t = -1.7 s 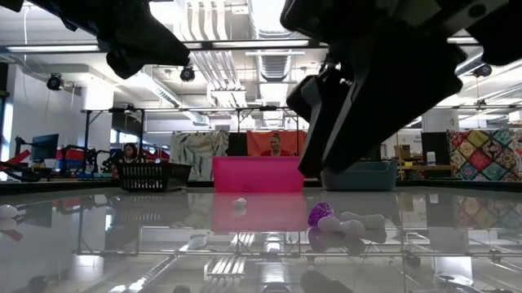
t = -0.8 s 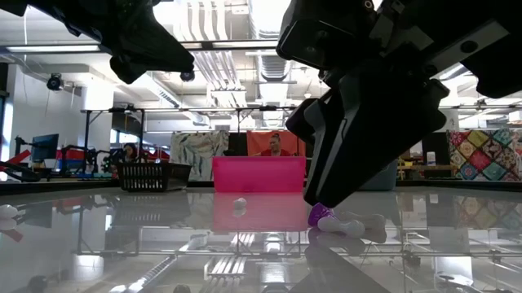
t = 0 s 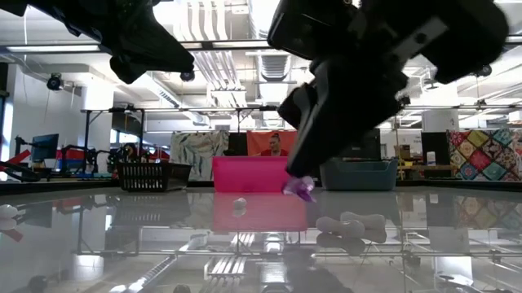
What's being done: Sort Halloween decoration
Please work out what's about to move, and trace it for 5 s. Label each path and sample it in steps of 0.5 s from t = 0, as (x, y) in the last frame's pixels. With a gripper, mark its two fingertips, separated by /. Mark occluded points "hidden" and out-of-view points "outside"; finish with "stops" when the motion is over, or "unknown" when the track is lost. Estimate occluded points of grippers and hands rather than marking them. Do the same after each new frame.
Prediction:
purple gem ring: (299, 188) (255, 179) (257, 189) stops
robot's left gripper: (191, 67)/(191, 62) (191, 35)/(190, 29) (186, 27)/(186, 21) (186, 31)/(185, 25) (187, 34)/(187, 29) (179, 59)/(179, 57) (176, 64)/(176, 62) stops
robot's right gripper: (293, 174)/(293, 174) (251, 97)/(251, 97) (263, 125)/(263, 125) (259, 122)/(259, 122) (274, 164)/(274, 164) (263, 168)/(263, 168) (260, 179)/(260, 179) (263, 180)/(263, 180) (265, 187)/(265, 187) (264, 184)/(264, 184) (256, 179)/(256, 179)

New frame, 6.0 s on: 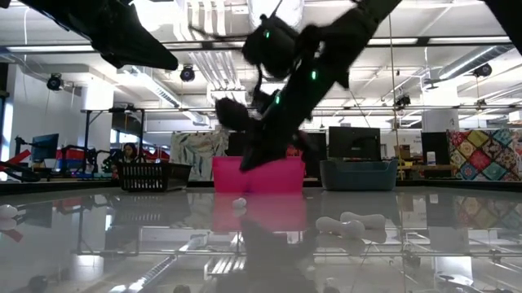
purple gem ring: (248, 188) (248, 190) (248, 190) (248, 190) hidden hidden hidden hidden hidden hidden (244, 131)
robot's left gripper: (175, 66)/(175, 63) (206, 72)/(206, 70) (243, 123)/(246, 124) (242, 161)/(250, 164) (245, 175)/(254, 179) (242, 177)/(251, 181) (244, 179)/(251, 181) (245, 181)/(252, 184) (249, 183)/(250, 184) (252, 183)/(252, 183) (249, 134)/(249, 134)
robot's right gripper: (243, 170)/(243, 170) (291, 74)/(291, 74) (324, 77)/(324, 77) stops

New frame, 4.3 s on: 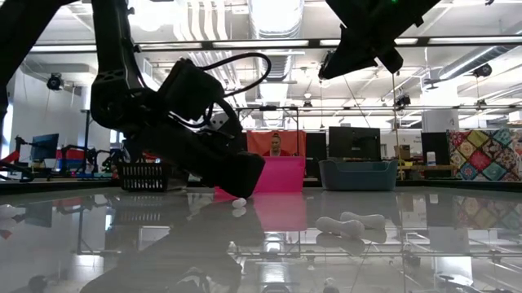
robot's left gripper: (250, 184)/(250, 184) (256, 157)/(256, 157) (236, 125)/(236, 125) (234, 135)/(234, 135) (233, 136)/(234, 136) (236, 133)/(240, 131) (240, 113)/(240, 110) (235, 130)/(230, 128) (240, 193)/(230, 200) (247, 194)/(241, 199) (243, 198)/(239, 202)

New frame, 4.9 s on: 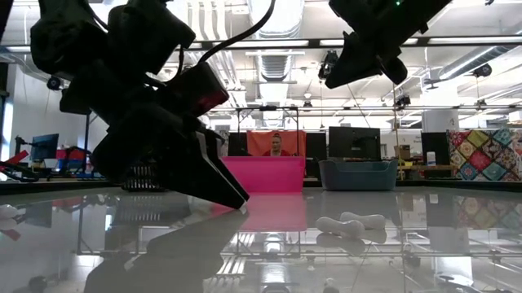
white toy bone: (241, 204) (239, 185) hidden hidden hidden hidden hidden hidden hidden hidden hidden
robot's left gripper: (243, 198)/(239, 201) (242, 192)/(239, 195) (210, 119)/(209, 119) (168, 117)/(171, 118) (154, 156)/(158, 156) (156, 159)/(162, 161) (159, 153)/(167, 154) (185, 105)/(188, 100) (186, 73)/(186, 65) stops
robot's right gripper: (328, 86)/(328, 86) (328, 86)/(328, 86) (327, 86)/(327, 86) (327, 86)/(327, 86) (327, 86)/(327, 86) (327, 86)/(327, 86) (327, 87)/(327, 87) (317, 79)/(318, 79) (316, 107)/(316, 107) (341, 154)/(341, 154) (355, 179)/(355, 179)

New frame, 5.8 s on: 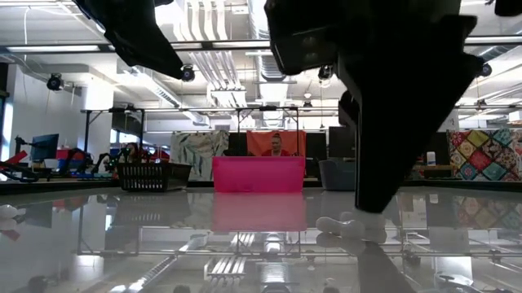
white toy bone: (363, 221) (357, 221) (347, 221) (272, 174) (197, 127) (172, 122) hidden hidden hidden hidden hidden
robot's left gripper: (181, 76)/(180, 68) (181, 76)/(180, 68) (181, 75)/(180, 67) (188, 60)/(188, 51) (178, 10)/outside outside outside outside outside (105, 31)/(86, 9) (36, 113)/outside
robot's right gripper: (368, 207)/(365, 208) (357, 229)/(356, 228) (345, 229)/(345, 229) (310, 171)/(310, 171) (186, 112)/(186, 112) (174, 114)/(174, 114) (164, 126)/(166, 127) (163, 125)/(168, 126) (153, 98)/(158, 100) (206, 122)/(209, 123) (261, 53)/(260, 59)

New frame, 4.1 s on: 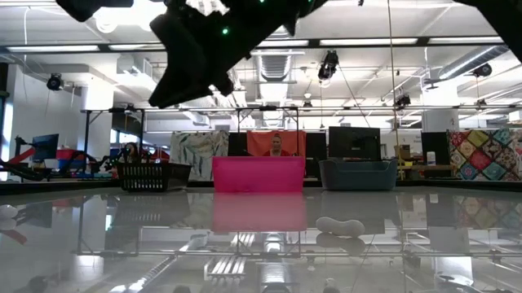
purple gem ring: hidden hidden hidden hidden hidden hidden hidden (55, 61) (137, 71) (214, 106) (234, 137)
robot's left gripper: (131, 3)/outside (91, 49)/(67, 28) (9, 122)/outside outside outside outside outside outside (148, 62)/(148, 62) (211, 114)/(211, 114) (230, 139)/(230, 139)
robot's right gripper: (157, 102)/(161, 103) (217, 116)/(219, 117) (276, 43)/(274, 49) (301, 41)/(299, 48) (301, 40)/(300, 48) (301, 41)/(300, 48) (306, 52)/(305, 59) (307, 52)/(305, 59) (311, 49)/(309, 57) (315, 55)/(312, 62) (315, 55)/(312, 62)

